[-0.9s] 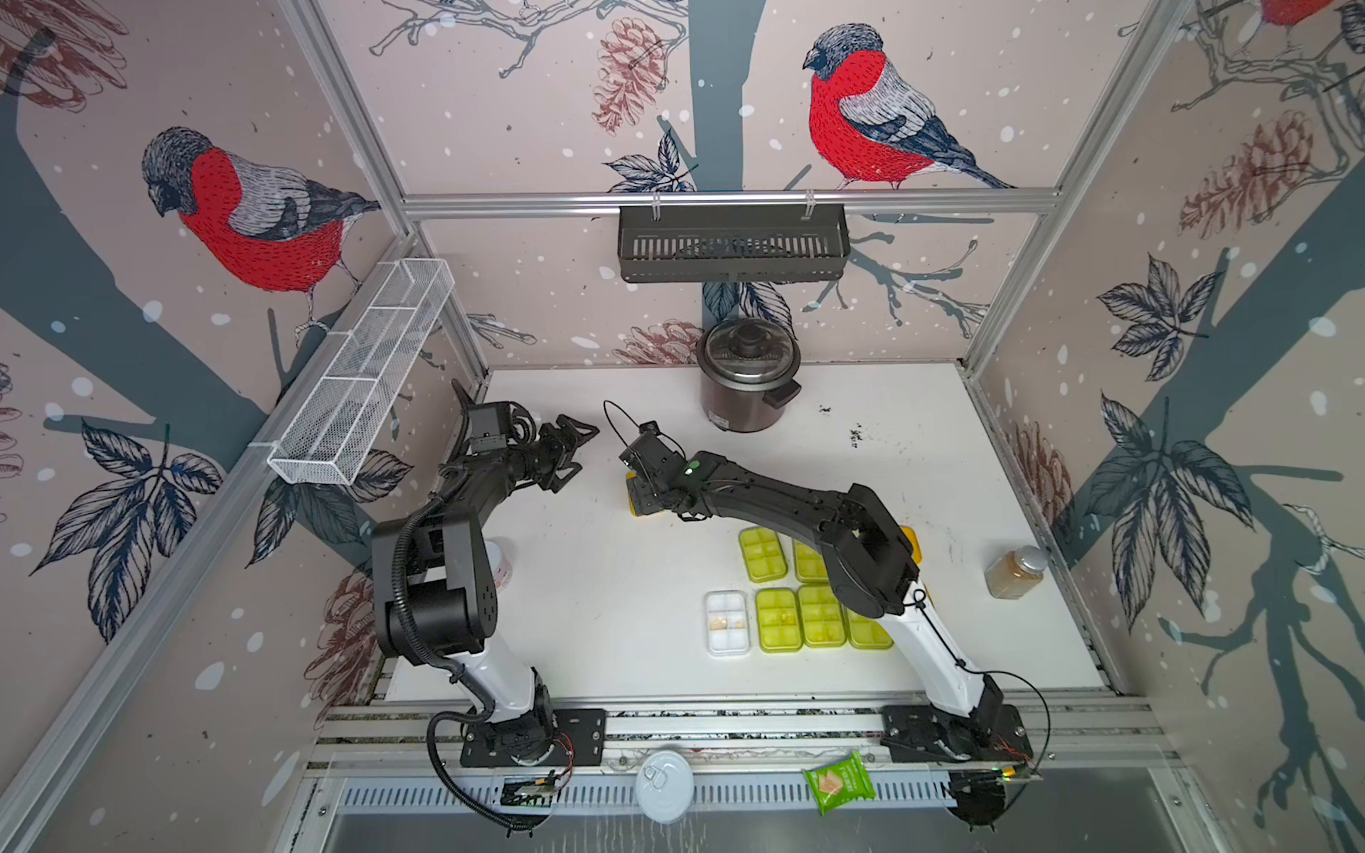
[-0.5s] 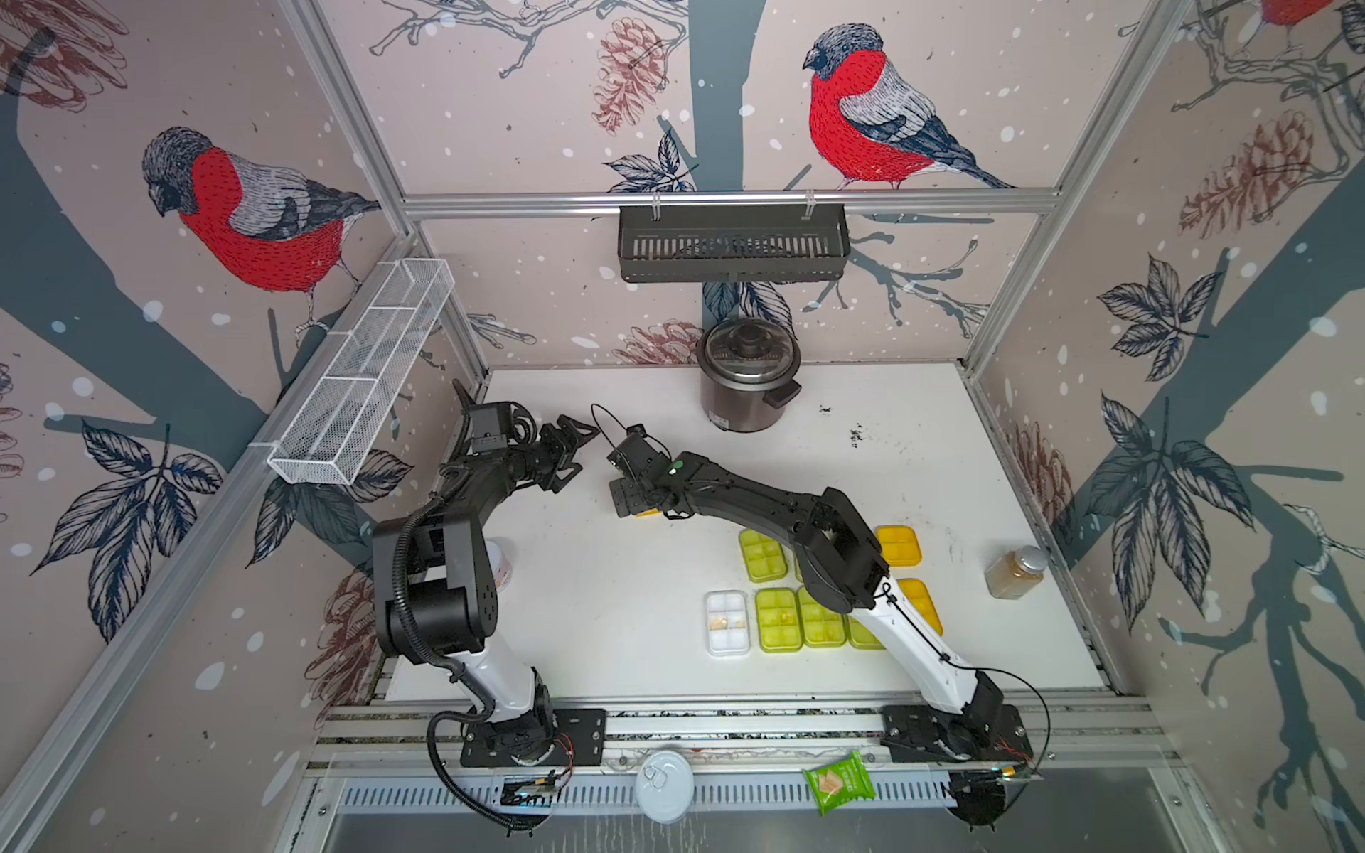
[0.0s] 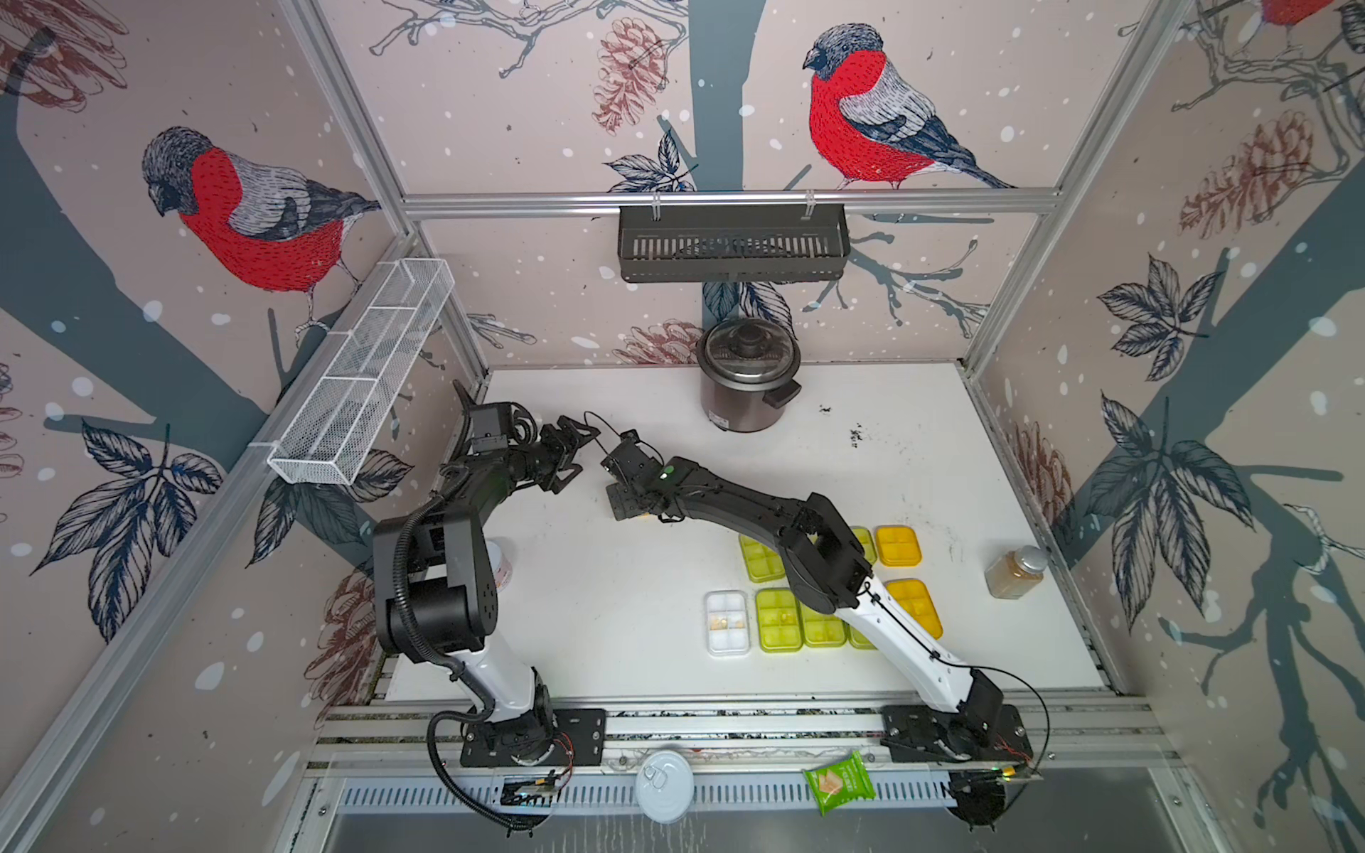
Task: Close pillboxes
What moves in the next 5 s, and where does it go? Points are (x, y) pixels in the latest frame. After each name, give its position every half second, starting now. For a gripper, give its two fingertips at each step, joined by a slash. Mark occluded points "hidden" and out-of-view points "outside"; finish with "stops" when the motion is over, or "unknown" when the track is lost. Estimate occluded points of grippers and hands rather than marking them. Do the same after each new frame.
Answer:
orange pillbox: (644, 493) (646, 493) (664, 507) (694, 544) (706, 556) stops
robot's left gripper: (581, 466)/(598, 432) (582, 466)/(598, 432) (584, 466)/(601, 432) (602, 463)/(622, 432) (602, 465)/(623, 435) (602, 462)/(622, 432) (603, 450)/(629, 420) (585, 424)/(627, 408) (564, 454)/(611, 452) (538, 479)/(588, 478) (534, 482)/(585, 478)
robot's right gripper: (619, 499)/(661, 483) (632, 495)/(665, 484) (667, 507)/(702, 496) (694, 549)/(731, 540) (686, 553)/(727, 544) (684, 527)/(732, 519) (782, 469)/(836, 471) (829, 447)/(881, 451) (843, 453)/(897, 457) (855, 448)/(909, 454) (870, 474)/(927, 476)

